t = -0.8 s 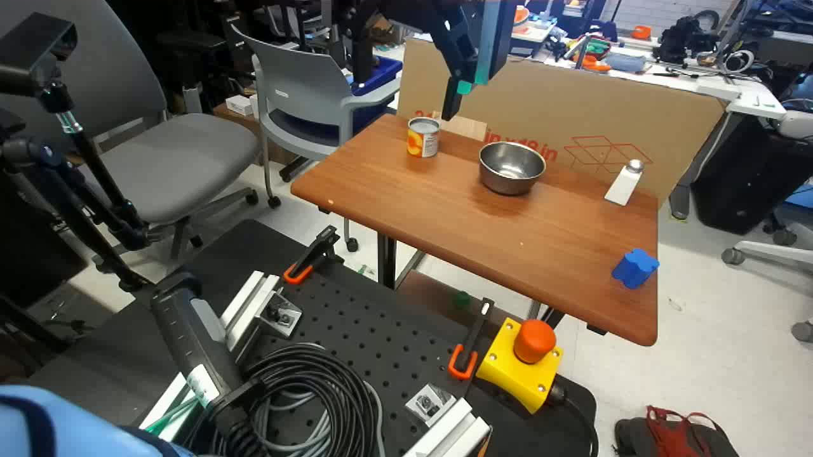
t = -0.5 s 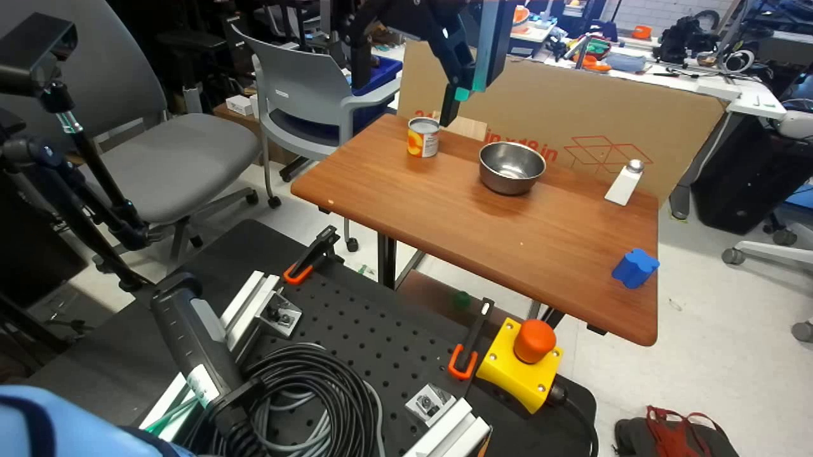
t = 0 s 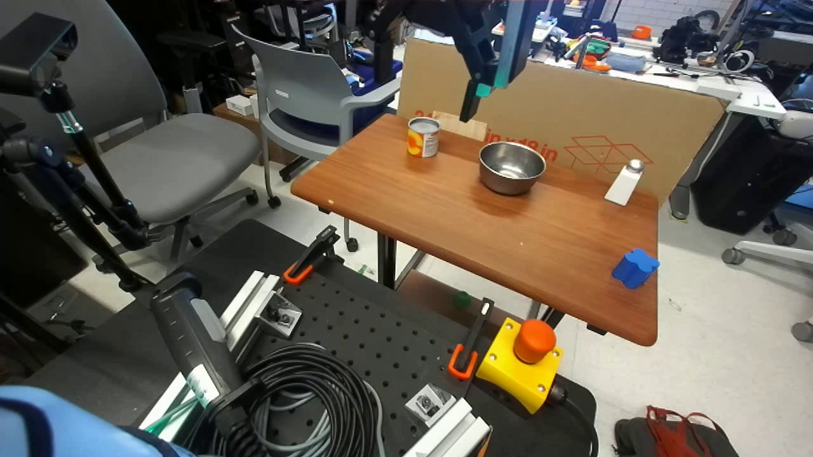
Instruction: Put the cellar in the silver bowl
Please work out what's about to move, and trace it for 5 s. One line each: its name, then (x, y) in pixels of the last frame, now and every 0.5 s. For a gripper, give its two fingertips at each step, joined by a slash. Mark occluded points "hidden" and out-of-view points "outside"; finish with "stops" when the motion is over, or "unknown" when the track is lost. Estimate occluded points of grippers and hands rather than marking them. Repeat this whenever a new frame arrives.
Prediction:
white salt cellar: (624, 184) (624, 184) (624, 184) (624, 184) (624, 184) (623, 183) (622, 174) (610, 154) (559, 125) (524, 113) (520, 137)
gripper: (466, 117)/(389, 83) (614, 114)/(542, 78) (660, 131)/(601, 101) (668, 153)/(613, 127) (670, 162)/(620, 139) (642, 177)/(601, 158) (634, 174)/(618, 167) (620, 141)/(606, 136) (569, 84)/(553, 80) (534, 108)/(517, 102) (528, 132)/(512, 127)

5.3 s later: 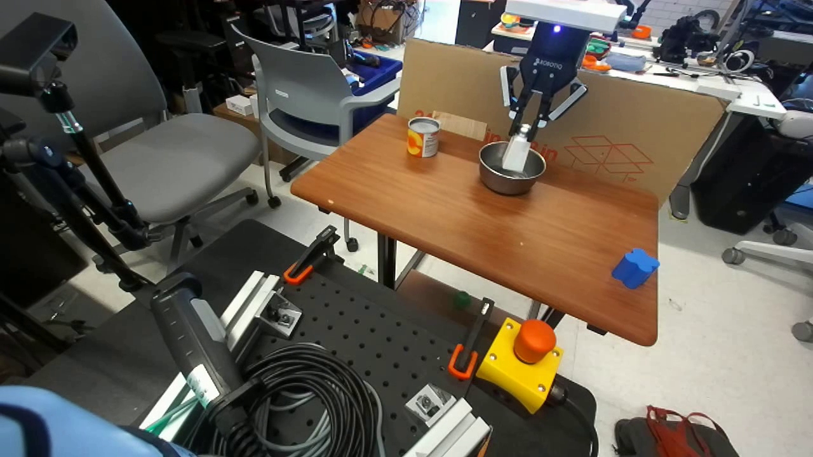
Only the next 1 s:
gripper: (528, 142)/(513, 137) (530, 156)/(507, 149) (555, 138)/(505, 124)

